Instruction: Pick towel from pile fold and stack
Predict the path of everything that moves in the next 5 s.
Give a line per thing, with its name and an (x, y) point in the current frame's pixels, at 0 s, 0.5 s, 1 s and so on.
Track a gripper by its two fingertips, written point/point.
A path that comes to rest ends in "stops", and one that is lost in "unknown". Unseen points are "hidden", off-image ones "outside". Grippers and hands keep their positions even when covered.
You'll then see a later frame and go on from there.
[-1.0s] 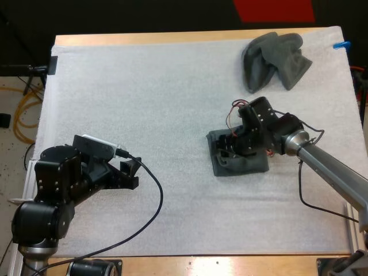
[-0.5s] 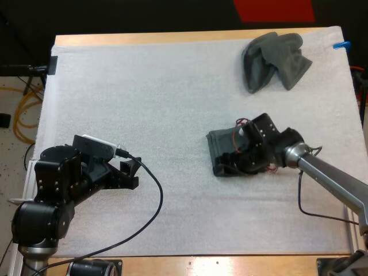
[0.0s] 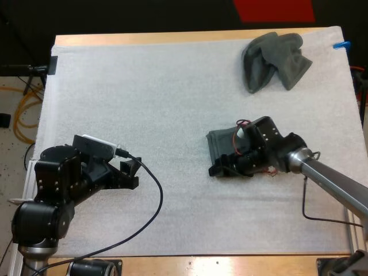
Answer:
folded dark grey towel: (237, 150) (237, 150) (237, 150) (237, 150) (237, 150) (238, 150) (239, 150) (241, 150) (236, 151) (161, 149) (106, 153)
robot's left gripper: (115, 153)/(140, 157) (129, 158)/(151, 163) (178, 149)/(202, 152) (212, 149)/(237, 143) (224, 154)/(247, 145) (215, 153)/(240, 145) (228, 156)/(251, 149) (232, 156)/(251, 150) (237, 154)/(238, 153) (150, 140)/(151, 140) (90, 145)/(91, 145)
robot's right gripper: (214, 172)/(228, 167) (231, 158)/(250, 142) (269, 159)/(299, 136) (282, 179)/(312, 158) (282, 179)/(312, 158) (283, 178)/(314, 157) stops

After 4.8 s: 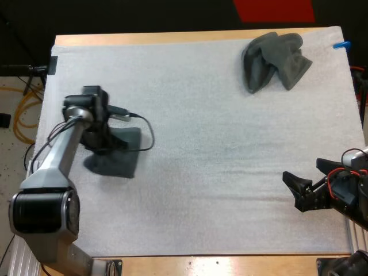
folded dark grey towel: (114, 153) (95, 154) stops
robot's left gripper: (104, 143)/(105, 143) (82, 146)/(84, 146) (56, 141)/(73, 142) (65, 114)/(83, 112) (56, 113)/(76, 112) (66, 114)/(87, 116) (55, 132)/(79, 135) (56, 188)/(80, 191) (71, 227)/(92, 229) (68, 202)/(89, 204) (79, 193)/(99, 195)
robot's right gripper: (284, 177)/(315, 157) (283, 176)/(314, 155) (283, 175)/(314, 154) (282, 175)/(313, 155) (274, 153)/(304, 136) (336, 118)/outside (355, 150)/outside (351, 190)/outside (344, 208)/outside (346, 197)/outside (337, 194)/outside

